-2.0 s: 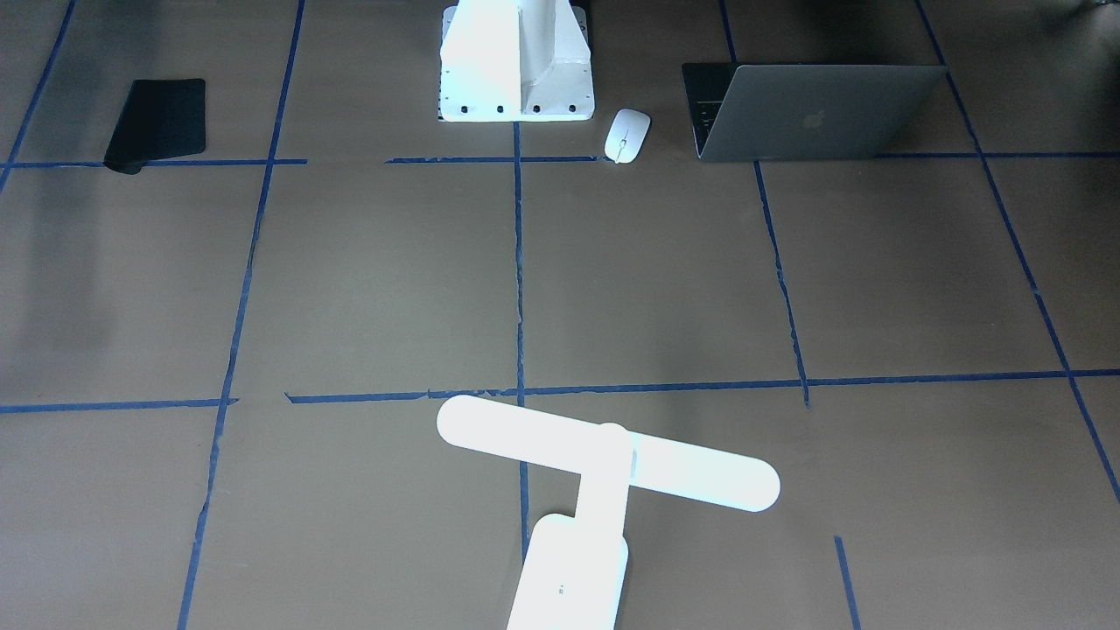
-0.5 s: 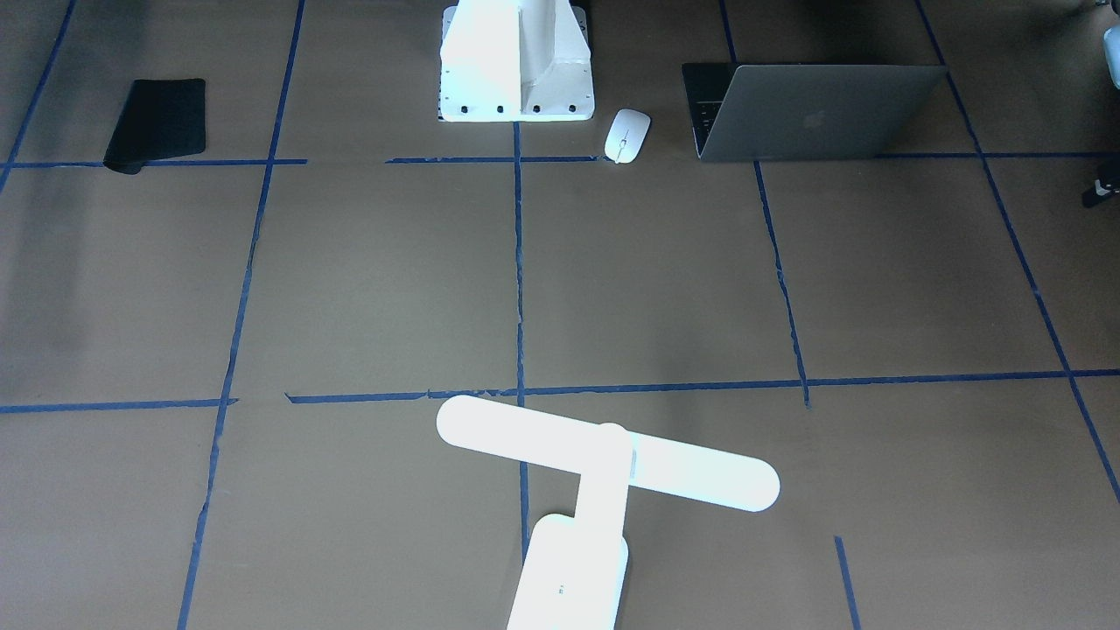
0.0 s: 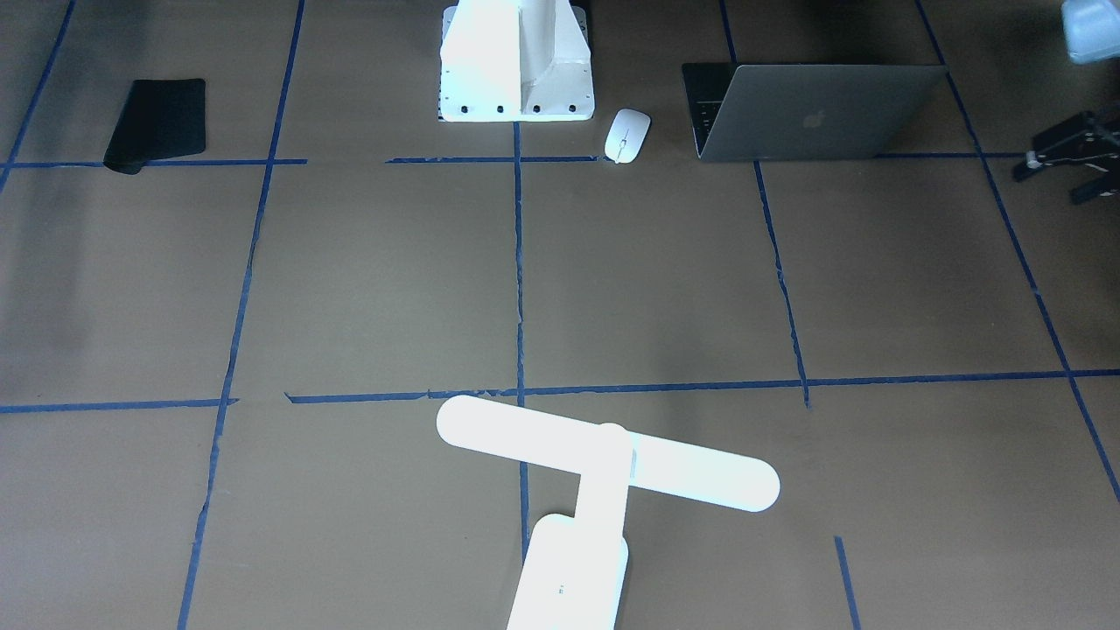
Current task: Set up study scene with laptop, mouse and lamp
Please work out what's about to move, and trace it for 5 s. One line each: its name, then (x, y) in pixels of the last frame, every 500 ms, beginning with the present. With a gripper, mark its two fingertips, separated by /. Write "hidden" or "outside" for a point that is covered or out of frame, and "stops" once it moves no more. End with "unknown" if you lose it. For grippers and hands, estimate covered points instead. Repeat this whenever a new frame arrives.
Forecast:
grey laptop: (807, 112) (807, 112) (807, 112) (807, 112) (807, 112) (807, 112) (812, 110) (820, 106) (829, 102) (815, 157) (799, 217)
robot's left gripper: (1076, 201)/(1022, 180) (989, 146)/(937, 137) (953, 88)/(907, 98) (896, 78)/(861, 106) (852, 52)/(827, 90) (847, 60)/(834, 104) (842, 63)/(832, 104) (839, 80)/(836, 95) (854, 77)/(854, 79) (875, 129)/(875, 131) (852, 228)/(852, 230)

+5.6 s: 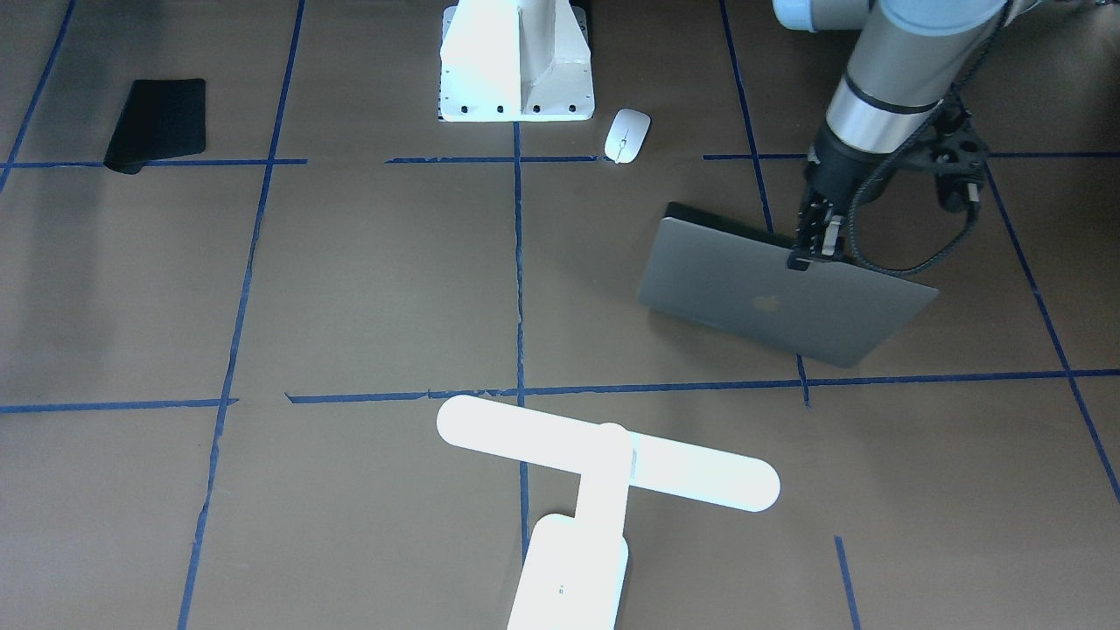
grey laptop: (781, 285) (679, 297) (577, 309) (543, 319) (548, 327) stops
robot's left gripper: (754, 278)/(754, 281) (601, 287)/(601, 290) (544, 321)/(544, 324) (544, 339)/(544, 342) (552, 347)/(552, 352) (564, 349)/(565, 374) (591, 317)/(591, 356) (621, 287)/(617, 328) (642, 250)/(635, 293) (627, 207)/(614, 245) (623, 184)/(609, 219)
robot's right gripper: outside outside outside outside outside outside (8, 217)/outside (119, 202)/(60, 207) (131, 161)/(76, 161) (123, 151)/(74, 148) (128, 146)/(81, 142)

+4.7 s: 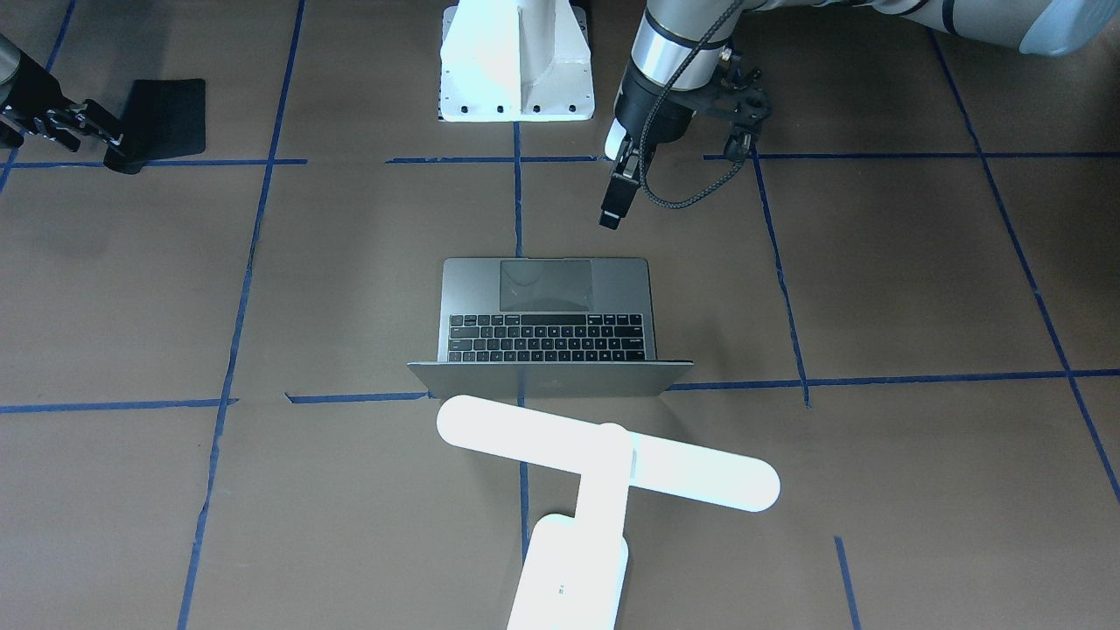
black mouse pad: (159, 122) (159, 122) (159, 122) (181, 129) (238, 177) (296, 227) (337, 271) (335, 302) (333, 333) stops
robot's left gripper: (621, 194)/(607, 231) (626, 181)/(612, 217) (632, 183)/(617, 219) (656, 151)/(629, 190) (672, 111)/(629, 136) (670, 96)/(621, 114) (668, 102)/(618, 116) (670, 102)/(617, 114) (680, 105)/(625, 107) (680, 123)/(627, 115) (657, 147)/(607, 132)
robot's right gripper: (123, 148)/(76, 145) (132, 143)/(85, 139) (128, 142)/(107, 140) (140, 145)/(140, 145) (192, 183)/(191, 183) (261, 243)/(261, 243) (309, 294)/(308, 294) (298, 333)/(297, 333) (293, 343)/(280, 342) (298, 338)/(252, 333) (293, 325)/(242, 321)

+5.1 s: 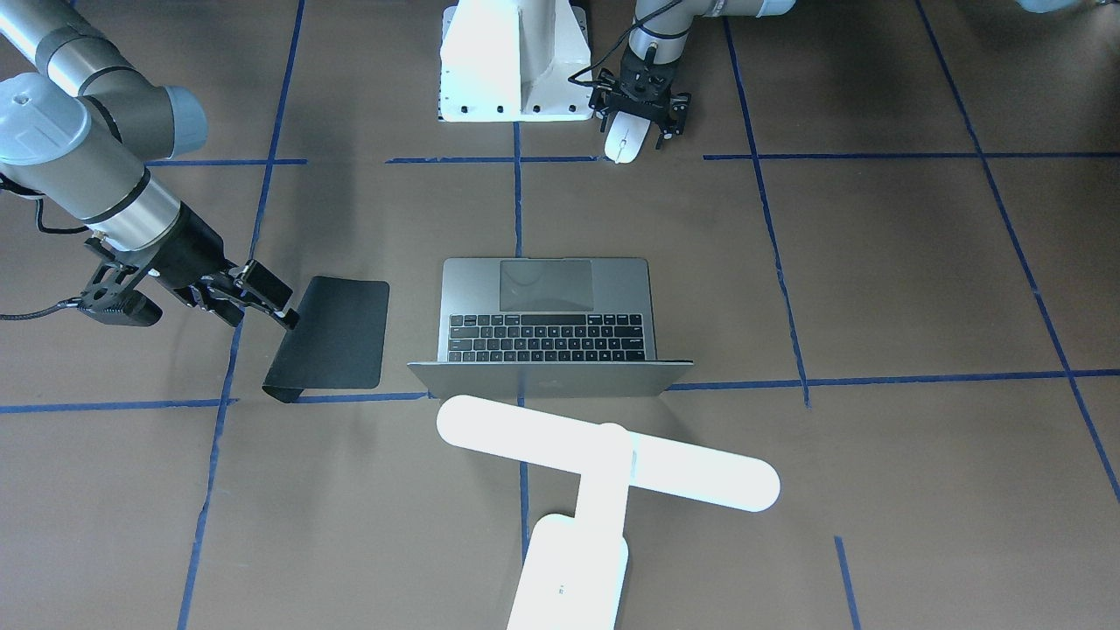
white computer mouse: (627, 135) (627, 135) (626, 133) (624, 129) (622, 124) (600, 133) (558, 155) (502, 193) (445, 241) (388, 290) (343, 329)
robot's left gripper: (655, 149)/(604, 134) (652, 149)/(603, 134) (648, 143)/(600, 126) (643, 142)/(605, 129) (641, 137)/(608, 127) (624, 130)/(588, 120) (578, 161)/(540, 153) (514, 200)/(474, 193) (418, 263)/(376, 261) (372, 311)/(328, 310) (363, 333)/(321, 332)
robot's right gripper: (293, 324)/(242, 321) (294, 322)/(242, 319) (293, 322)/(242, 319) (292, 322)/(241, 319) (290, 322)/(239, 319) (243, 329)/(192, 325) (155, 333)/(99, 334) (135, 329)/(79, 330) stops

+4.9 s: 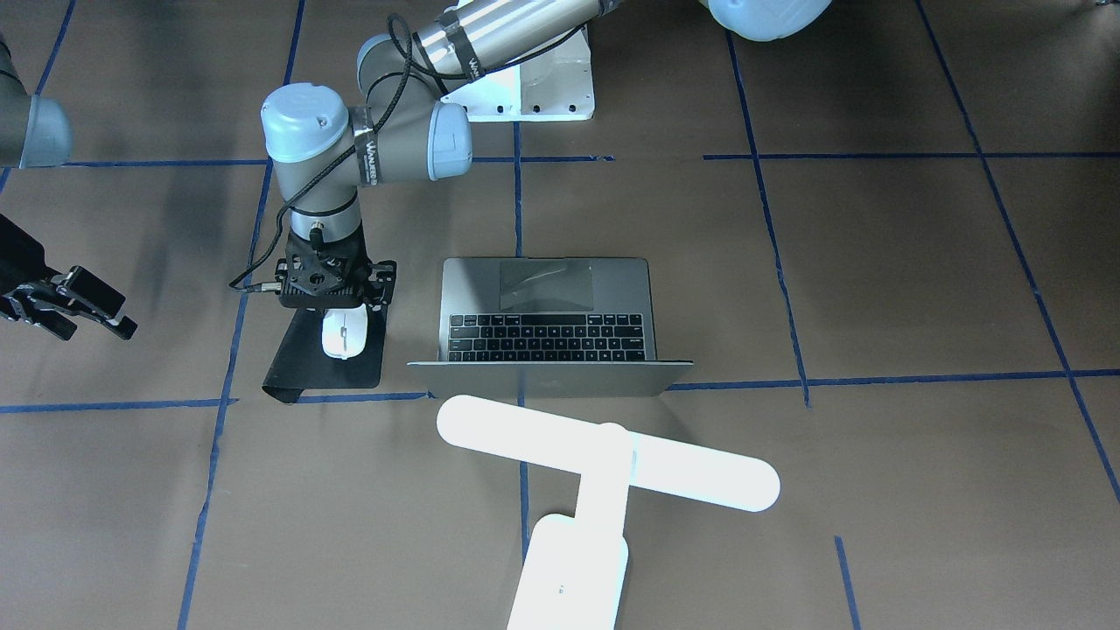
white computer mouse: (345, 327) (338, 337) (331, 346) stops
robot's left gripper: (364, 330)/(321, 329) (358, 339)/(314, 337) (355, 334)/(288, 331) (328, 325)/(257, 320) (334, 298)/(260, 290) (429, 270)/(358, 258) (548, 268)/(482, 252) (673, 295)/(609, 280) (875, 320)/(805, 306) outside/(1047, 296) outside
robot's right gripper: (130, 332)/(73, 332) (132, 328)/(76, 329) (134, 326)/(79, 327) (136, 328)/(80, 330) (118, 337)/(61, 337) (80, 341)/(24, 341) (16, 338)/outside outside outside outside outside

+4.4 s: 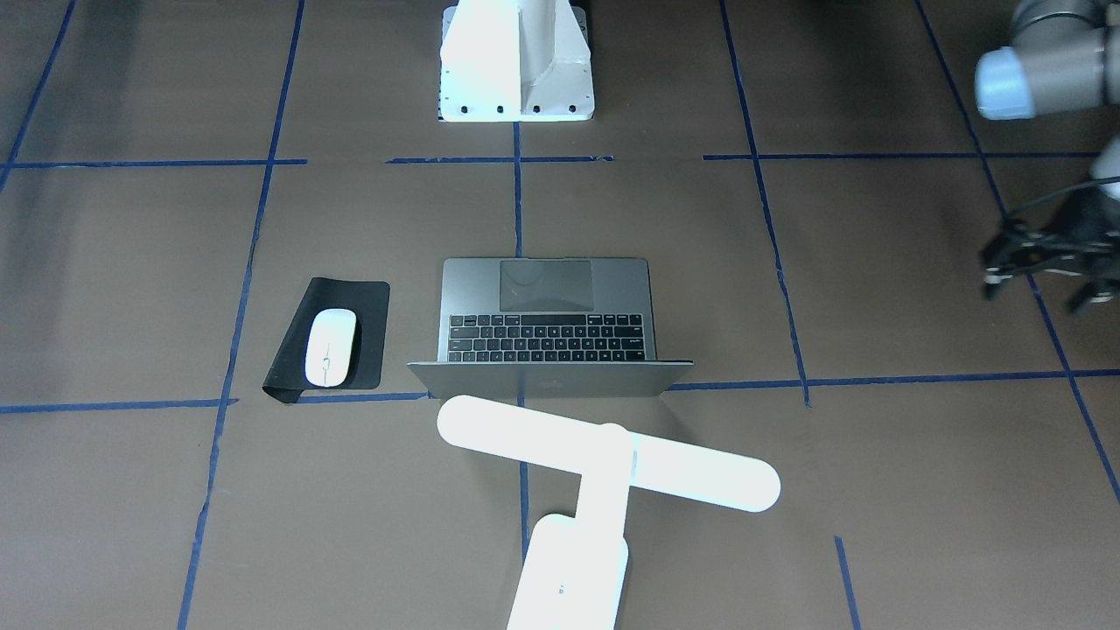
robot's left gripper: (1086, 313)/(1007, 298) outside outside outside outside outside outside outside stops

